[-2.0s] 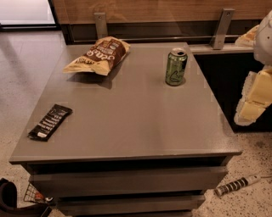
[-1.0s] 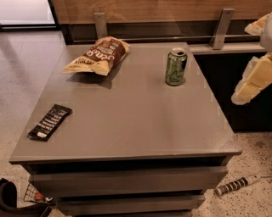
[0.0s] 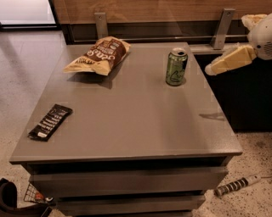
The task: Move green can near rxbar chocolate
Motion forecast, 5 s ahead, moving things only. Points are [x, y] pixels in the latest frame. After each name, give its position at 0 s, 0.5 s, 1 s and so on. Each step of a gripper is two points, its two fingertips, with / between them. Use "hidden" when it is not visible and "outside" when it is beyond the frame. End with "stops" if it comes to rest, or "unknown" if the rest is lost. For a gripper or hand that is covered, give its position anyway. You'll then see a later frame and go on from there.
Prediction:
green soda can: [176, 67] [176, 67] [176, 67] [176, 67] [176, 67] [176, 67] [176, 67] [174, 68] [172, 68] [171, 67] [173, 60]
robot gripper: [208, 70]/[243, 19] [202, 69]/[237, 24] [196, 70]/[229, 31] [183, 71]/[213, 38] [173, 72]/[201, 42] [167, 72]/[192, 46] [163, 72]/[185, 47] [164, 64]/[175, 52] [163, 64]/[173, 53] [162, 62]/[172, 51] [164, 56]/[175, 44]

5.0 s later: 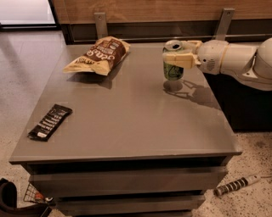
green soda can: [173, 60] [173, 56] [162, 62] [136, 75] [112, 87] [109, 91] [100, 102] [93, 111] [88, 111] [89, 109] [90, 96]
robot gripper: [164, 56]/[175, 44] [162, 51]/[173, 38] [149, 58]/[162, 43] [122, 71]/[136, 55] [97, 83]/[112, 66] [94, 86]/[109, 70] [85, 98]/[99, 83] [77, 107]/[91, 92] [70, 109]/[84, 93] [71, 108]/[85, 91] [72, 95]/[88, 76]

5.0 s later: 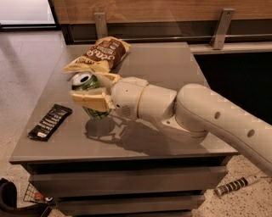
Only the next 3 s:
green soda can: [90, 96] [83, 94] [80, 102] [79, 112] [79, 114] stops
robot gripper: [72, 95]/[88, 76] [65, 93]/[81, 75] [61, 100]/[78, 83] [60, 110]/[77, 93] [61, 113]/[78, 95] [61, 116]/[78, 98] [61, 114]/[78, 98]

